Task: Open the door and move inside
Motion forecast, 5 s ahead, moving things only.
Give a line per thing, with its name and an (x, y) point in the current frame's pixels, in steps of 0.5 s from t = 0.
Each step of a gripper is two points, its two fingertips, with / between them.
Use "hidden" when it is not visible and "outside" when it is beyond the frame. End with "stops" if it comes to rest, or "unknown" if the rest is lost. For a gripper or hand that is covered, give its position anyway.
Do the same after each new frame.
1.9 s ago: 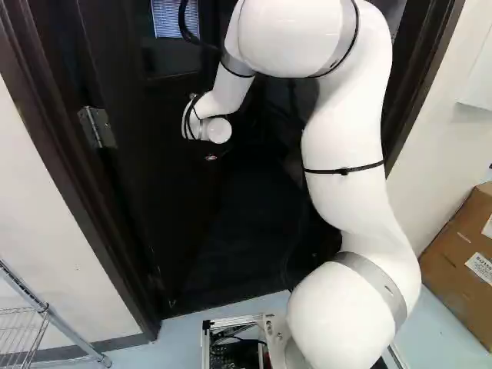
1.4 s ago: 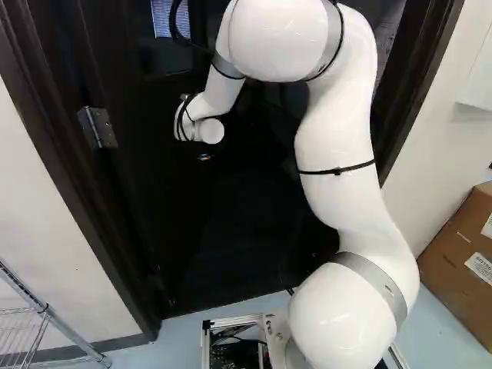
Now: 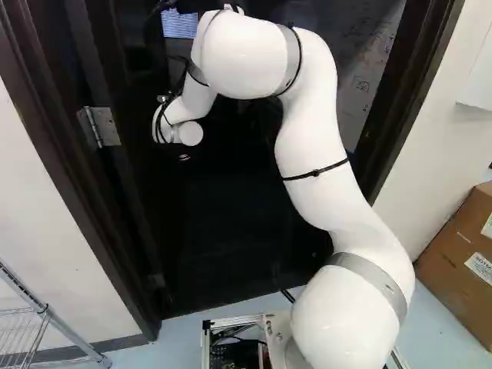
dark brown door with window: (136, 118) (129, 118) (125, 118) stops
robot's right gripper: (158, 127)/(187, 128) (150, 128)/(179, 129) (144, 129)/(173, 128) (141, 129)/(171, 128) (142, 129)/(172, 128) (152, 131)/(181, 130) (162, 132)/(191, 131) (173, 133)/(202, 132) (184, 134)/(213, 133) (195, 135)/(224, 135) (205, 137)/(235, 137)

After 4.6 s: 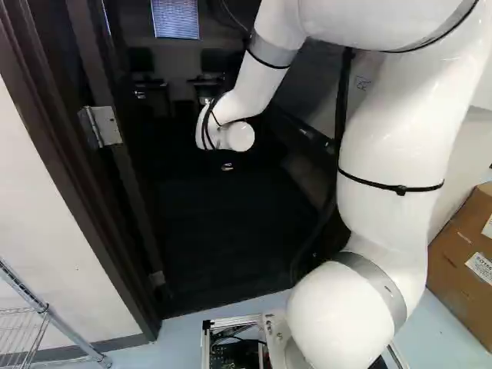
robot's right gripper: (197, 135)/(227, 136) (207, 137)/(237, 137) (217, 140)/(247, 139) (226, 142)/(256, 140) (234, 146)/(265, 142) (244, 149)/(275, 144) (246, 151)/(277, 146) (249, 158)/(281, 154) (253, 165)/(286, 163) stops

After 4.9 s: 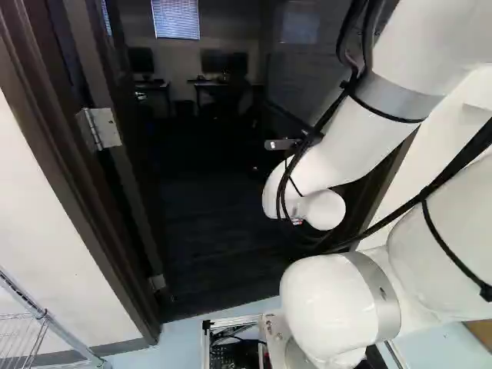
dark brown door with window: (121, 119) (118, 125) (108, 135) (93, 151) (81, 166) (72, 182) (63, 198) (60, 207) (57, 217) (54, 231) (54, 248)

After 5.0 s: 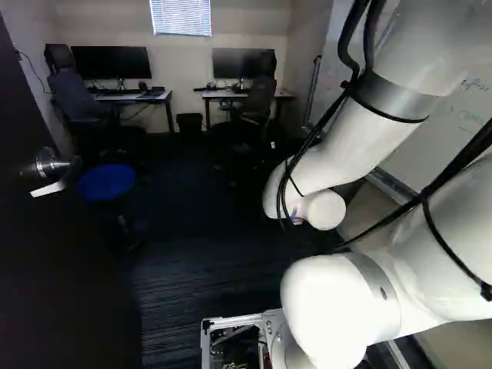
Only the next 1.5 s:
dark brown door with window: (54, 248) (54, 273) (38, 305) (23, 337)

